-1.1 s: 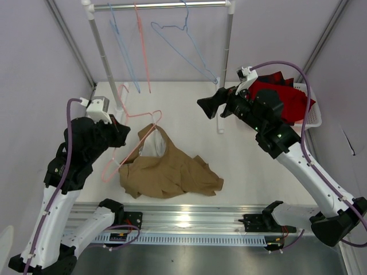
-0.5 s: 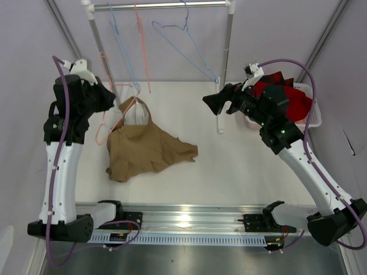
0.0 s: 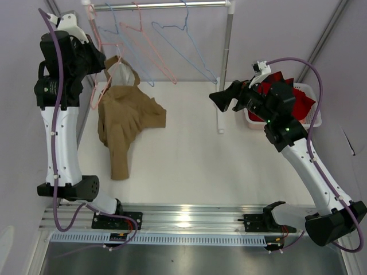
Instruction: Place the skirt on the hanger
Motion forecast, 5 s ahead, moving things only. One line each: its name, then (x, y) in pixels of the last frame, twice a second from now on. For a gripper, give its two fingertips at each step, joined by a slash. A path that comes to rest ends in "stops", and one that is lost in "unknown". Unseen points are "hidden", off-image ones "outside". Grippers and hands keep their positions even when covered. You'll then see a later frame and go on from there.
brown skirt: (124, 115) (126, 113) (122, 115) (121, 109) (122, 101) (125, 98) (128, 102) (131, 107) stops
pink wire hanger: (104, 64) (104, 60) (94, 60) (95, 53) (97, 45) (101, 44) (108, 48) (112, 52) stops
robot's left gripper: (103, 56)/(103, 56) (101, 52)/(101, 52) (91, 51)/(91, 51) (87, 45)/(87, 45) (93, 35)/(93, 35) (100, 33)/(100, 33) (106, 38)/(106, 38) (111, 48)/(111, 48) (103, 48)/(116, 46) (99, 49)/(116, 47) (146, 103)/(160, 107)
robot's right gripper: (210, 95)/(226, 90) (210, 95)/(226, 90) (210, 96)/(224, 91) (210, 96)/(224, 91) (209, 97)/(224, 91) (209, 100)/(223, 95) (210, 101)/(224, 96) (210, 100)/(223, 95) (210, 100)/(223, 95) (211, 102)/(225, 99) (220, 105)/(237, 106)

